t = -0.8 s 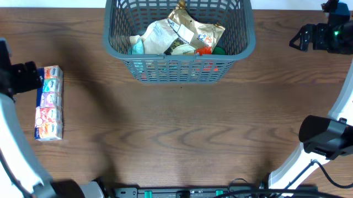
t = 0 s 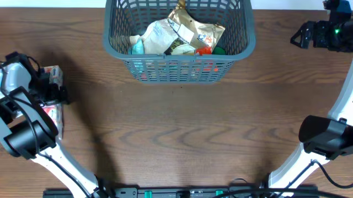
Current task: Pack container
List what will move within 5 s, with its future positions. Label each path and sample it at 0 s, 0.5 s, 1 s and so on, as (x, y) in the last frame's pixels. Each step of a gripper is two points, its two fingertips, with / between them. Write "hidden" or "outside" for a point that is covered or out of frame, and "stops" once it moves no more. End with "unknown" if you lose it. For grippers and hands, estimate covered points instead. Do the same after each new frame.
multicolored tissue multipack: (49, 103) (56, 101) (102, 67) (148, 34) (182, 8) (168, 12) (159, 16) stops
robot's left gripper: (43, 109)/(68, 104) (57, 104)/(62, 103) (53, 13)/(62, 15) outside (165, 16)/(167, 22) outside/(165, 12) outside (28, 45)/(73, 46) (59, 99)/(96, 100) (74, 112)/(108, 115) (74, 114)/(108, 117)
robot's right gripper: (297, 41)/(327, 44) (297, 40)/(327, 44) (297, 40)/(327, 43) (296, 41)/(327, 44) (295, 44)/(326, 47) (299, 32)/(330, 35) outside (294, 24)/(335, 24) (289, 63)/(329, 64) (262, 115)/(295, 115) (262, 116)/(295, 116)

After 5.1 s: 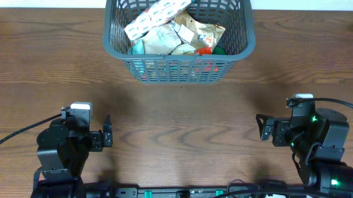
robot's left gripper: (74, 114)/(108, 117) (74, 114)/(108, 117) (74, 114)/(108, 117) (74, 114)/(108, 117) (74, 114)/(108, 117) (74, 114)/(108, 117) (81, 124)/(115, 129) (89, 106)/(120, 110) (99, 108)/(128, 116) stops
robot's right gripper: (262, 116)/(295, 116) (265, 119)/(299, 118) (256, 105)/(291, 100) (245, 112)/(274, 109) stops

